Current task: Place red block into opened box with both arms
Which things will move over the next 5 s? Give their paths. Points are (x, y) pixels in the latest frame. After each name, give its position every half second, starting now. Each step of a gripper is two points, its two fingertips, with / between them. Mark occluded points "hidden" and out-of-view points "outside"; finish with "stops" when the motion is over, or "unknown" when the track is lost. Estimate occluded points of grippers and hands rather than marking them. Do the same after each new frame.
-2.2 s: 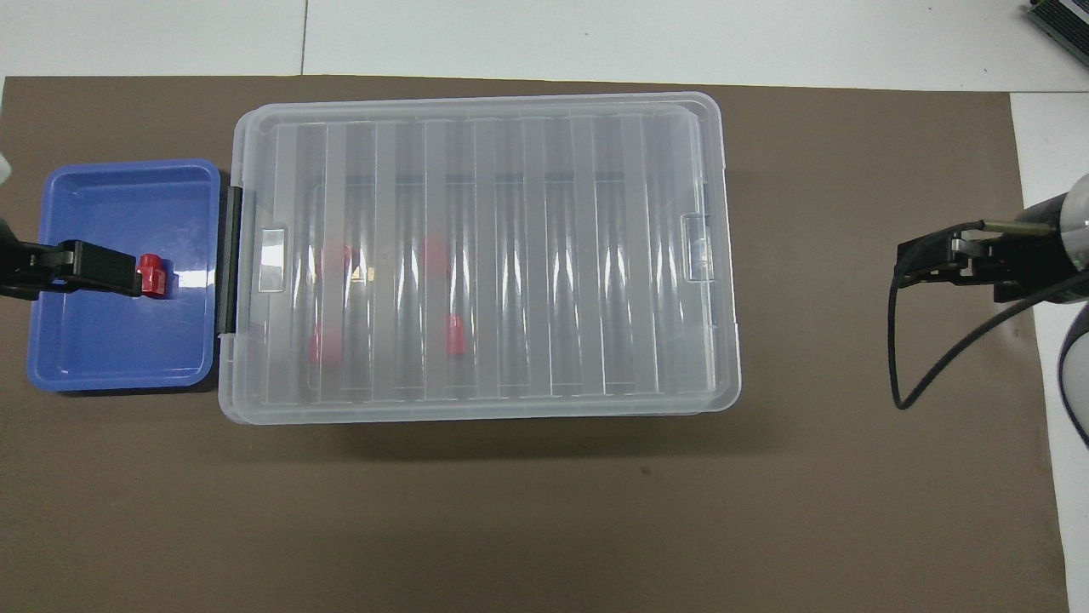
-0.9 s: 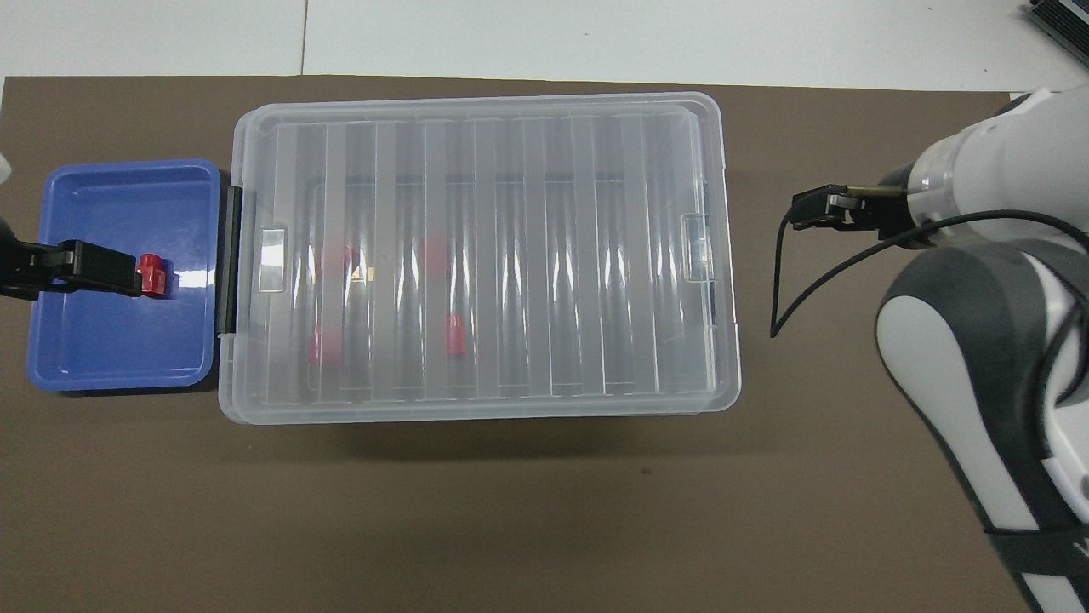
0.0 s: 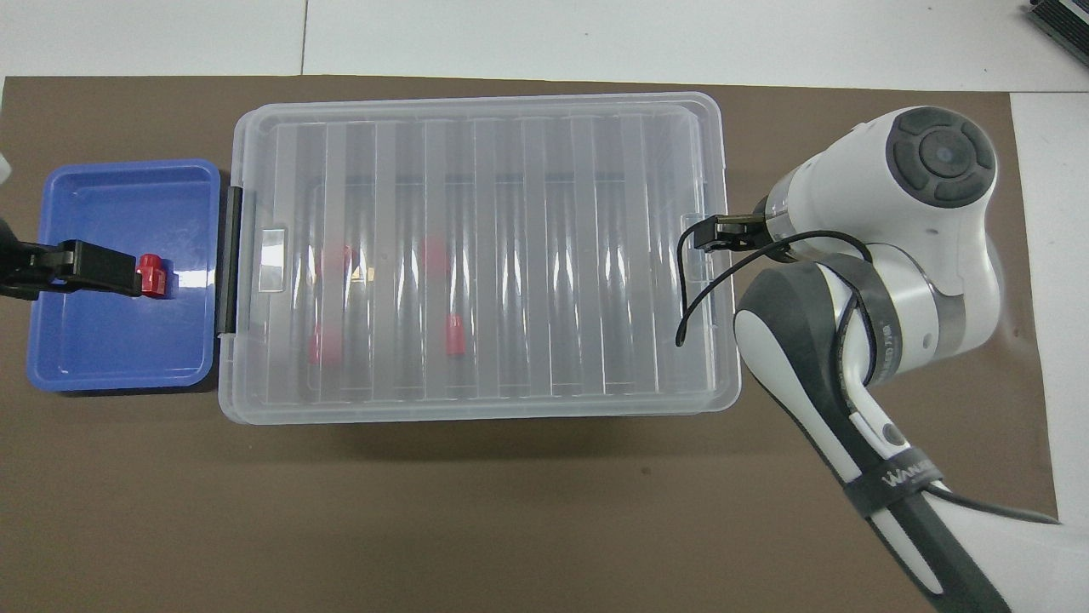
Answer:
clear plastic lid: (482, 257) (495, 257) (542, 259) (586, 259) (619, 258) (645, 257) stops
robot's left gripper: (128, 283)/(31, 288) (128, 283)/(31, 288) (128, 283)/(31, 288) (128, 283)/(31, 288) (128, 283)/(31, 288) (129, 286)/(32, 291) (109, 282)/(11, 286) (68, 253)/outside (120, 272)/(49, 269) (151, 285)/(87, 285) (161, 281)/(99, 287)
robot's right gripper: (779, 245)/(710, 243) (795, 250)/(723, 251) (839, 245)/(768, 257) (881, 238)/(813, 260) (917, 236)/(851, 263) (939, 236)/(873, 263) (941, 236)/(875, 263) (945, 239)/(867, 254) (943, 248)/(853, 250) (965, 248)/(873, 249) (975, 262)/(883, 260)

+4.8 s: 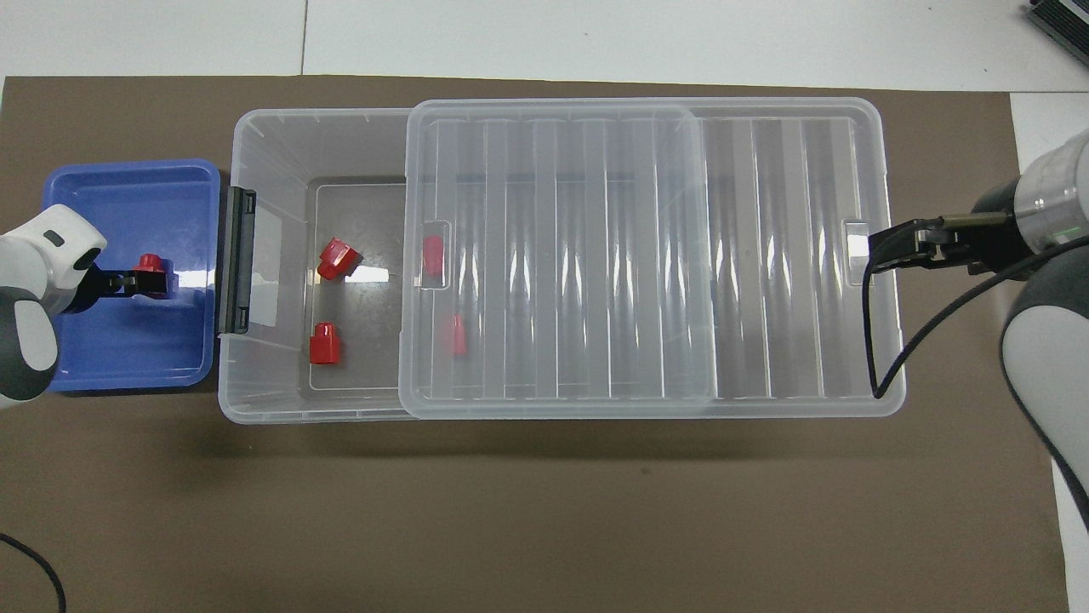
red block: (150, 276) (150, 276) (147, 277) (137, 270) (121, 254) (246, 265) (345, 291) (376, 305) stops
robot's left gripper: (157, 284)/(93, 288) (164, 280)/(102, 287) (152, 282)/(130, 285) (132, 278)/(109, 282) (80, 258)/(51, 265) (286, 249)/(258, 261) (377, 297)/(353, 304) (380, 310)/(358, 315) (389, 305)/(368, 311) (390, 302)/(362, 309) (392, 298)/(339, 312)

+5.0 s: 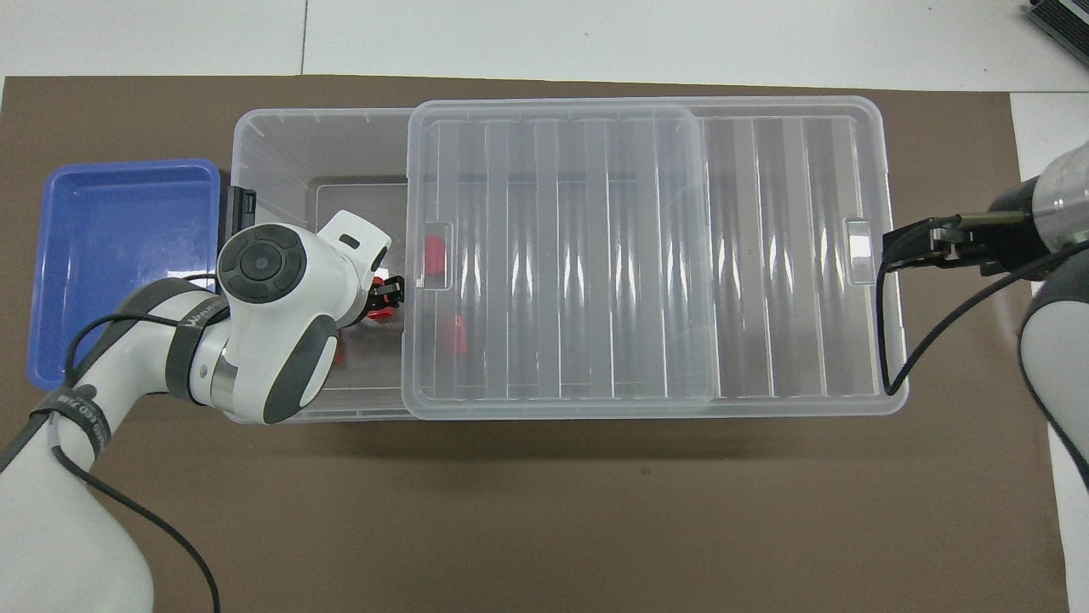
clear plastic lid: (652, 257) (652, 257) (652, 257) (652, 257) (652, 257) (652, 257) (652, 257) (652, 257) (652, 257) (631, 258) (585, 258)
robot's left gripper: (391, 297)/(338, 311) (334, 286)/(269, 303) (137, 289)/(49, 296) (82, 299)/outside outside (43, 310)/outside (78, 288)/outside (94, 289)/(6, 268) (97, 287)/(9, 265) (133, 284)/(47, 258) (136, 289)/(52, 265)
robot's right gripper: (982, 262)/(890, 260) (982, 262)/(890, 260) (982, 262)/(890, 260) (983, 262)/(890, 260) (1015, 263)/(922, 256) (1015, 261)/(927, 254) (957, 241)/(937, 238) (931, 240)/(931, 240) (911, 243)/(910, 243) (889, 247)/(888, 247) (836, 249)/(835, 249)

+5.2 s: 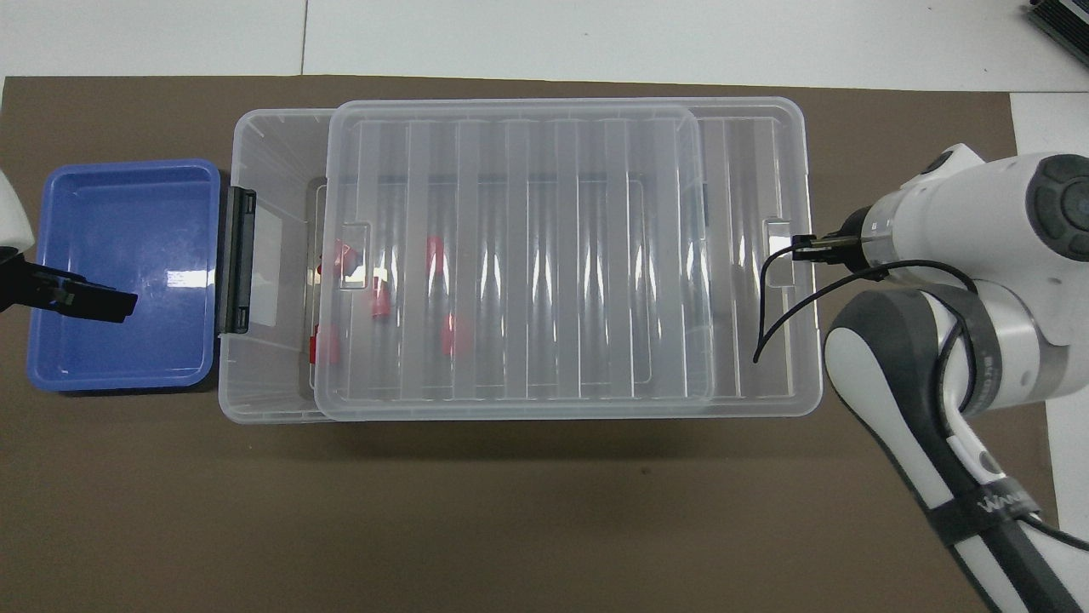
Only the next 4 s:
clear plastic lid: (568, 259) (512, 259) (479, 259) stops
robot's left gripper: (121, 301)/(35, 277) (58, 316)/outside (68, 315)/outside stops
robot's right gripper: (811, 252)/(810, 252) (747, 264)/(746, 264) (731, 268)/(730, 268) (726, 263)/(726, 263) (762, 264)/(757, 264) (894, 282)/(823, 277) (984, 273)/(892, 260) (984, 270)/(890, 258) (976, 276)/(883, 265)

